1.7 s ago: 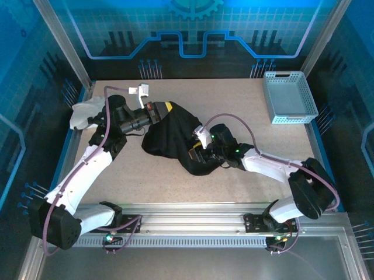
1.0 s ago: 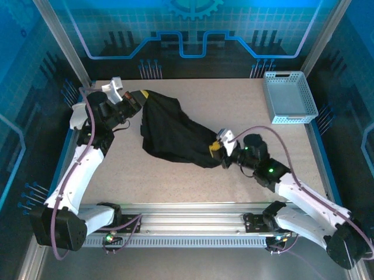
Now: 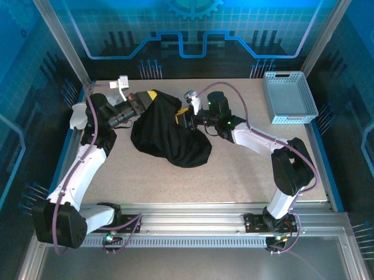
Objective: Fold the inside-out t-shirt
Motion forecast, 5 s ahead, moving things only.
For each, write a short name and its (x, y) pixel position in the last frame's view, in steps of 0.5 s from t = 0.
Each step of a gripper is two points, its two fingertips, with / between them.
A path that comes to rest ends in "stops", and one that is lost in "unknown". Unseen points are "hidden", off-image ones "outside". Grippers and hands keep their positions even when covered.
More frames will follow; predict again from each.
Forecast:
black t-shirt: (169, 131) (172, 131) (173, 133) (172, 140) (170, 148) (169, 153) (169, 153) (176, 151) (188, 147) (199, 143) (200, 144)
robot's left gripper: (155, 93)/(155, 93) (154, 94)/(154, 94) (151, 101)/(157, 99) (119, 128)/(133, 122) (151, 151)/(164, 149) (171, 164)/(180, 166) (174, 166)/(183, 169) (164, 184)/(174, 186) (171, 186)/(171, 187) (192, 143)/(192, 143) (171, 124)/(172, 124)
robot's right gripper: (175, 116)/(177, 114) (191, 104)/(191, 104) (191, 109)/(191, 109) (156, 158)/(157, 156) (178, 154)/(184, 148) (198, 153)/(206, 150) (202, 156)/(210, 153) (192, 171)/(200, 167) (192, 166)/(192, 166) (213, 112)/(213, 112) (205, 141)/(212, 136)

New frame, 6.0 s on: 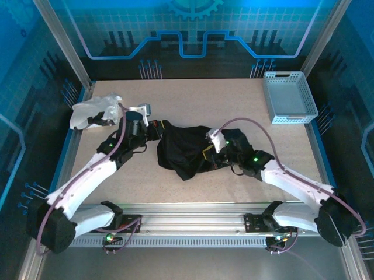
robot's left gripper: (161, 124)/(161, 124) (162, 141)/(173, 143) (186, 149)/(193, 154) (197, 143)/(197, 143) (194, 142)/(195, 142) (189, 138)/(190, 138) (186, 133)/(186, 133) (168, 128)/(176, 128) (169, 141)/(180, 145) (186, 142)/(187, 143) (187, 128)/(187, 128)
robot's right gripper: (204, 152)/(204, 152) (204, 147)/(204, 146) (203, 146)/(203, 146) (215, 144)/(218, 142) (196, 164)/(204, 156) (202, 149)/(209, 145) (193, 148)/(193, 148) (201, 145)/(201, 145) (200, 146)/(200, 146) (207, 143)/(207, 143) (212, 143)/(213, 142)

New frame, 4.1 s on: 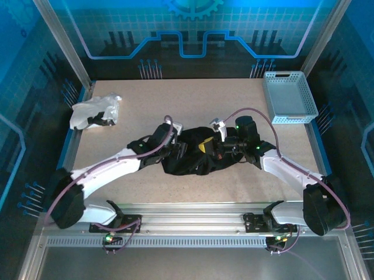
robot's left gripper: (172, 142)/(183, 146) (188, 138)/(188, 138) (188, 129)/(188, 129) (186, 131)/(186, 131) (185, 131)/(185, 131) (173, 129)/(173, 129) (168, 136)/(178, 139) (186, 144)/(195, 149) (194, 138)/(194, 138) (190, 138)/(190, 138) (188, 138)/(188, 138)
robot's right gripper: (200, 146)/(200, 146) (211, 143)/(211, 143) (214, 143)/(217, 141) (211, 148)/(220, 141) (201, 143)/(203, 140) (205, 134)/(205, 134) (200, 132)/(200, 132) (201, 130)/(201, 130) (207, 132)/(207, 132) (208, 137)/(212, 134) (198, 156)/(203, 150)

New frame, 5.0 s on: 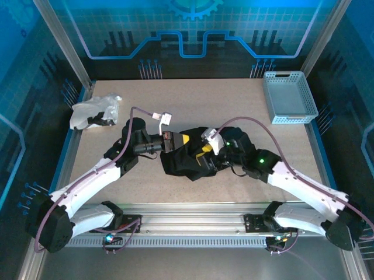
robot's left gripper: (188, 138)/(188, 138) (188, 138)/(188, 138) (183, 132)/(183, 132) (183, 133)/(183, 133) (178, 133)/(178, 132) (170, 135)/(178, 136) (181, 147)/(187, 149) (192, 142)/(196, 142) (193, 134)/(194, 134) (192, 134)/(192, 134) (191, 132)/(191, 132)
robot's right gripper: (198, 156)/(204, 150) (197, 148)/(197, 148) (199, 149)/(204, 144) (195, 143)/(200, 140) (202, 136)/(202, 136) (199, 139)/(199, 139) (199, 138)/(199, 138) (200, 138)/(200, 138) (214, 134)/(214, 134) (210, 128)/(216, 124) (201, 153)/(207, 145)

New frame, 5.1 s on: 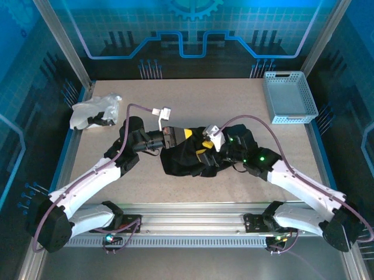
robot's left gripper: (191, 132)/(191, 132) (183, 130)/(183, 130) (177, 134)/(180, 134) (184, 145)/(193, 151) (183, 140)/(189, 143) (186, 135)/(190, 137) (177, 130)/(177, 130) (181, 141)/(181, 141) (168, 139)/(169, 139) (175, 147)/(178, 148) (195, 157)/(205, 167)
robot's right gripper: (198, 152)/(203, 145) (202, 143)/(202, 143) (201, 138)/(201, 138) (200, 135)/(200, 135) (201, 136)/(201, 136) (202, 136)/(202, 136) (212, 131)/(212, 131) (216, 126)/(216, 126) (217, 131)/(217, 131) (214, 134)/(214, 134) (211, 133)/(211, 133)

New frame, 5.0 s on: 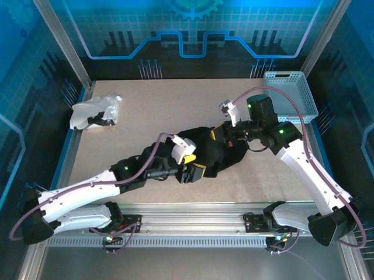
robot's left gripper: (195, 157)/(205, 167) (194, 143)/(194, 143) (172, 137)/(172, 137) (173, 140)/(173, 140) (175, 141)/(175, 141) stops
robot's right gripper: (211, 133)/(211, 133) (213, 130)/(213, 130) (203, 127)/(203, 127) (202, 131)/(207, 128) (195, 145)/(200, 144) (191, 144)/(196, 143) (192, 145)/(197, 144) (192, 146)/(195, 146) (196, 142)/(196, 142) (206, 137)/(206, 137) (215, 143)/(215, 143)

